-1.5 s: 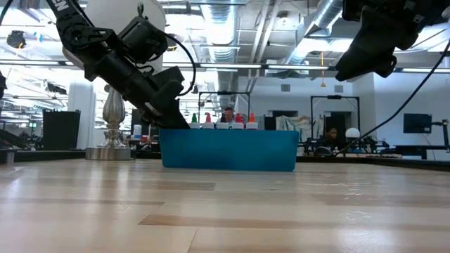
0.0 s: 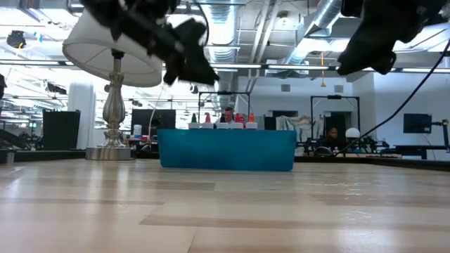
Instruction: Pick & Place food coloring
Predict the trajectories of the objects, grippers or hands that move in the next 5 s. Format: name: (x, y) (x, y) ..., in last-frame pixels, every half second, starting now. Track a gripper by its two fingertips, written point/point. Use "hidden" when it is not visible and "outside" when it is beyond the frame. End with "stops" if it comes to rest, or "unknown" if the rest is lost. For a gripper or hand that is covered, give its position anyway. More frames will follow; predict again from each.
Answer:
robot's left gripper: (214, 88)/(218, 84) (200, 26)/(201, 20) (167, 23)/(166, 14) (133, 5)/outside (114, 16)/(106, 5) (118, 36)/(112, 25) (113, 46)/(105, 34) (114, 65)/(109, 54) stops
robot's right gripper: (339, 65)/(338, 74) (344, 20)/(340, 30) outside/(353, 1) outside/(368, 11) (374, 26)/(366, 38) (358, 52)/(353, 62) (357, 56)/(351, 65) stops

